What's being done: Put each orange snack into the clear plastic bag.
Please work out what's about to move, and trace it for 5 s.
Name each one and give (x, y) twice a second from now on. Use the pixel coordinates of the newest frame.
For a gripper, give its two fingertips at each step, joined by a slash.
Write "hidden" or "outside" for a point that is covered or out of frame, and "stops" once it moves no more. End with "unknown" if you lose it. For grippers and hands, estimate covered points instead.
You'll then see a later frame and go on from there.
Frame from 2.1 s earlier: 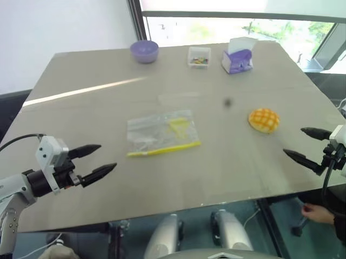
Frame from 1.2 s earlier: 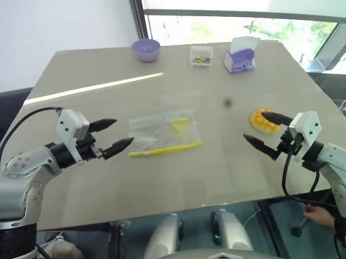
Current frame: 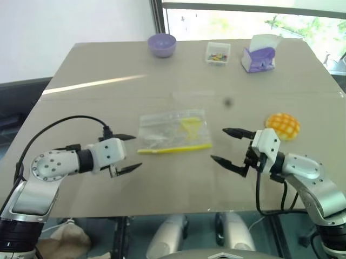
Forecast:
clear plastic bag with yellow zipper: (175, 132) (175, 131) (175, 129) (176, 128) (176, 128) (176, 128) (184, 126) (196, 119) (198, 103) (196, 102) (195, 103)
round orange bun: (282, 126) (282, 126) (282, 126) (280, 126) (279, 125) (279, 125) (279, 125) (278, 125) (273, 123) (272, 123) (268, 120)
left gripper: (136, 138)/(142, 163) (143, 137)/(149, 159) (148, 142)/(151, 151) (151, 146)/(158, 157) (151, 142)/(156, 149) (151, 138)/(153, 139) (160, 132)/(161, 133) (172, 119)/(173, 121) (176, 92)/(177, 94) (173, 92)/(174, 93) (161, 94)/(162, 96)
right gripper: (222, 129)/(210, 156) (221, 130)/(211, 159) (224, 132)/(214, 161) (225, 131)/(215, 159) (225, 129)/(215, 157) (227, 133)/(216, 159) (233, 135)/(220, 161) (236, 133)/(222, 156) (227, 120)/(217, 136) (218, 105)/(211, 120) (217, 107)/(216, 111)

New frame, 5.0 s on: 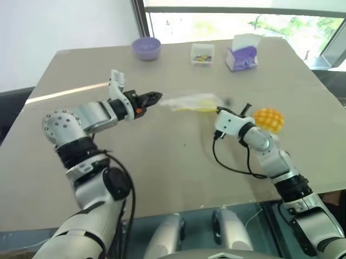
clear plastic bag with yellow zipper: (195, 103) (188, 108) (192, 108) (194, 110) (196, 111) (195, 113) (192, 112) (187, 97) (192, 109) (198, 120) (200, 119)
left gripper: (161, 94)/(162, 96) (172, 108)/(178, 122) (174, 111)/(178, 121) (174, 110)/(176, 116) (174, 110)/(175, 112) (171, 109)/(172, 111) (169, 106)/(169, 108) (160, 88)/(162, 90) (165, 104)/(167, 106) (174, 121)/(175, 123) (177, 121)/(178, 123)
right gripper: (217, 107)/(216, 111) (209, 104)/(208, 108) (210, 104)/(210, 108) (213, 105)/(212, 108) (214, 108)/(211, 112) (217, 106)/(216, 109) (221, 99)/(219, 103) (230, 78)/(223, 85) (221, 87)/(216, 92) (205, 108)/(203, 111) (195, 122)/(194, 125)

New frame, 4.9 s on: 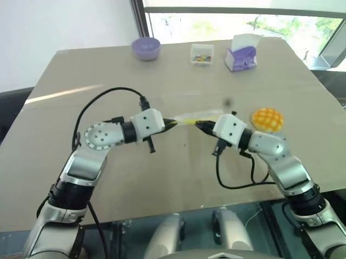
clear plastic bag with yellow zipper: (200, 119) (201, 116) (197, 113) (197, 116) (199, 116) (201, 116) (201, 117) (202, 118) (200, 117) (198, 102) (201, 103)
left gripper: (176, 121)/(177, 123) (178, 123)/(179, 126) (179, 130)/(180, 132) (179, 132)/(180, 134) (179, 127)/(180, 129) (179, 122)/(180, 125) (179, 122)/(180, 125) (180, 122)/(181, 125) (178, 118)/(180, 120) (177, 103)/(178, 105) (182, 104)/(183, 107)
right gripper: (196, 121)/(195, 125) (194, 122)/(192, 124) (197, 121)/(195, 123) (195, 120)/(194, 123) (203, 126)/(201, 129) (207, 129)/(205, 132) (200, 122)/(199, 124) (209, 119)/(207, 120) (213, 115)/(211, 117) (192, 98)/(191, 99) (191, 100)/(190, 101)

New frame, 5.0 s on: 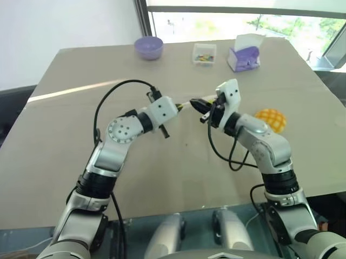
clear plastic bag with yellow zipper: (201, 103) (202, 103) (202, 102) (202, 103) (203, 104) (203, 104) (203, 103) (204, 101) (198, 95) (200, 101) (199, 109)
left gripper: (182, 104)/(183, 107) (182, 104)/(183, 107) (182, 104)/(183, 107) (183, 105)/(184, 107) (183, 107)/(184, 109) (183, 107)/(184, 109) (183, 107)/(184, 110) (186, 111)/(187, 113) (187, 113)/(188, 115) (190, 116)/(191, 119) (192, 117)/(194, 119)
right gripper: (191, 100)/(190, 101) (197, 103)/(196, 105) (198, 105)/(197, 106) (198, 105)/(197, 107) (198, 106)/(197, 108) (198, 107)/(197, 109) (199, 104)/(198, 106) (201, 106)/(200, 108) (200, 97)/(198, 99) (195, 99)/(194, 101) (203, 106)/(202, 108)

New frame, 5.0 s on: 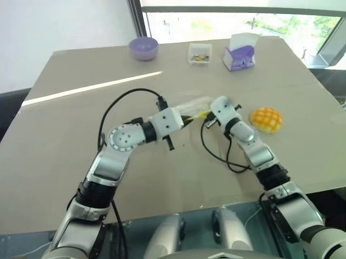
round orange bun: (267, 120) (267, 120) (267, 120) (267, 120) (267, 120) (267, 120) (270, 121) (273, 121) (252, 116) (225, 112) (214, 117)
left gripper: (192, 117)/(194, 119) (190, 117)/(191, 119) (186, 120)/(187, 122) (187, 122)/(188, 125) (187, 120)/(188, 123) (184, 113)/(186, 116) (183, 110)/(185, 112) (183, 111)/(184, 113) (184, 109)/(186, 112) (185, 107)/(187, 110) (191, 114)/(192, 117)
right gripper: (203, 106)/(202, 108) (215, 106)/(212, 110) (210, 113)/(208, 118) (211, 104)/(203, 120) (213, 102)/(203, 122) (225, 97)/(211, 118) (266, 101)/(245, 117) (283, 113)/(261, 124) (258, 115)/(248, 122) (232, 113)/(224, 119) (223, 116)/(216, 122)

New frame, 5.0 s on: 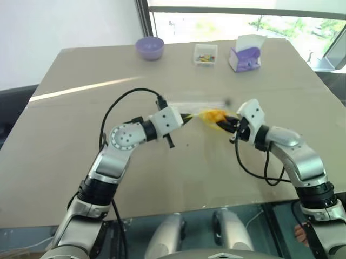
clear plastic bag with yellow zipper: (201, 112) (197, 112) (200, 110) (202, 110) (202, 110) (200, 109) (200, 108) (213, 86) (188, 101) (187, 100) (199, 97)
round orange bun: (214, 117) (203, 111) (203, 112) (202, 112) (202, 110) (202, 110) (202, 110) (216, 86) (189, 111) (189, 108) (208, 103)
left gripper: (191, 114)/(192, 117) (196, 122)/(197, 125) (186, 112)/(188, 115) (184, 107)/(186, 110) (184, 104)/(186, 106) (183, 104)/(185, 106) (183, 103)/(185, 106) (184, 76)/(186, 78) (188, 76)/(190, 79) stops
right gripper: (223, 116)/(216, 122) (211, 114)/(206, 118) (218, 105)/(207, 119) (226, 102)/(214, 122) (229, 103)/(220, 127) (225, 112)/(221, 120) (224, 113)/(222, 117) (248, 74)/(247, 78) (245, 86)/(244, 89) (236, 99)/(228, 112) (228, 106)/(220, 118)

